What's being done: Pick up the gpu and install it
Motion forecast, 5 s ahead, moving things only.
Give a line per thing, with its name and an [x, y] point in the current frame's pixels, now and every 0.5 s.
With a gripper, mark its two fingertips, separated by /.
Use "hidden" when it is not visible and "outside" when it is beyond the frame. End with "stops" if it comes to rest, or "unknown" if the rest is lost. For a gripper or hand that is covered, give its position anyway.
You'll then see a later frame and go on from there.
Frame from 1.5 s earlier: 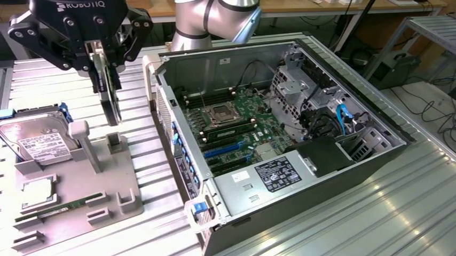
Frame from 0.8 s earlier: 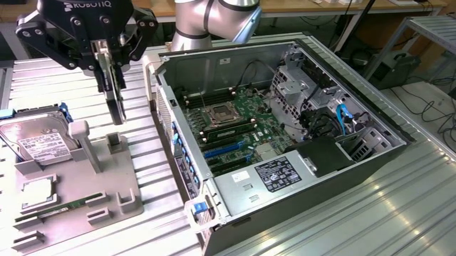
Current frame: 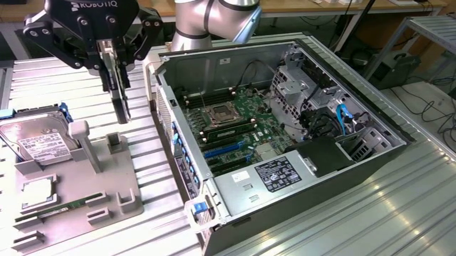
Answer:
graphics card with fan: [117, 87] [120, 87] [123, 86] [126, 86] [128, 85] [131, 85] [133, 84] [135, 84] [137, 84] stops
gripper: [125, 85]/[111, 87] [128, 84]/[114, 86] [130, 84]/[116, 86] [133, 83]/[120, 86] [135, 83]/[121, 85] [136, 83]/[123, 85] [139, 82]/[125, 85] [140, 82]/[127, 84] [142, 82]/[129, 84] stops

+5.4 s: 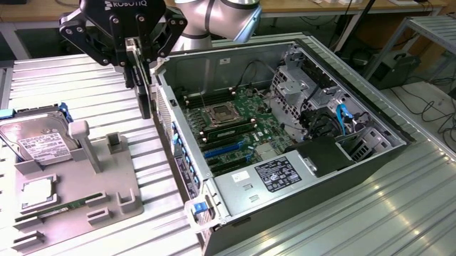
graphics card with fan: [142, 82] [144, 82] [145, 82] [147, 82] [149, 81] [151, 81] [152, 81] [154, 81] [156, 80] [158, 80] [160, 80]
gripper: [146, 81]/[133, 83] [148, 81]/[135, 83] [150, 81]/[137, 83] [151, 81]/[138, 83] [153, 80]/[140, 83] [154, 80]/[142, 82] [156, 80]/[143, 82] [158, 80]/[145, 82] [159, 79]/[147, 81] stops

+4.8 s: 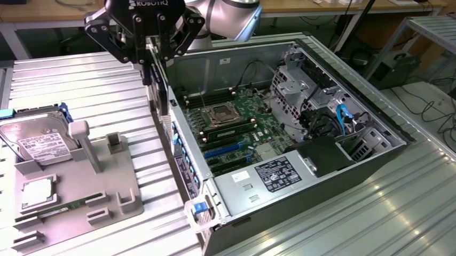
graphics card with fan: [159, 80] [161, 80] [163, 79] [165, 79] [166, 79] [168, 79] [170, 78] [172, 78] [174, 77] [176, 77] [178, 77]
gripper: [162, 79]/[150, 81] [164, 79]/[152, 81] [166, 78]/[153, 80] [167, 78]/[155, 80] [169, 78]/[157, 80] [171, 77]/[159, 79] [172, 77]/[160, 79] [174, 77]/[162, 79] [176, 77]/[164, 79] [177, 76]/[166, 78] [179, 76]/[167, 78]

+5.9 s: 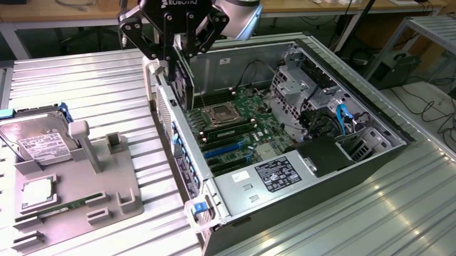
graphics card with fan: [182, 76] [185, 75] [188, 75] [192, 75] [195, 74] [197, 74] [199, 73] [202, 73] [205, 73] [207, 72] [215, 71]
gripper: [184, 75]/[173, 77] [187, 75]/[175, 77] [190, 75]/[178, 76] [193, 74]/[181, 76] [195, 74]/[184, 76] [197, 73]/[186, 75] [200, 73]/[189, 75] [202, 73]/[191, 75] [204, 72]/[193, 74] [207, 72]/[196, 74] [210, 71]/[199, 73]

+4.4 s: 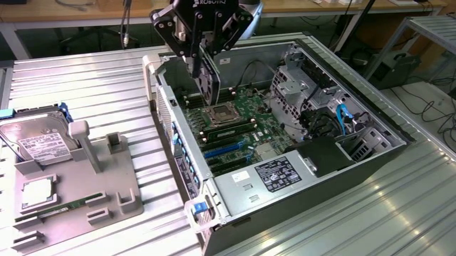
graphics card with fan: [207, 73] [212, 71] [226, 69] [245, 66] [262, 63] [264, 63] [267, 62] stops
gripper: [206, 72]/[196, 74] [209, 72]/[199, 73] [222, 70]/[211, 71] [237, 67]/[228, 69] [268, 63]/[259, 65] stops

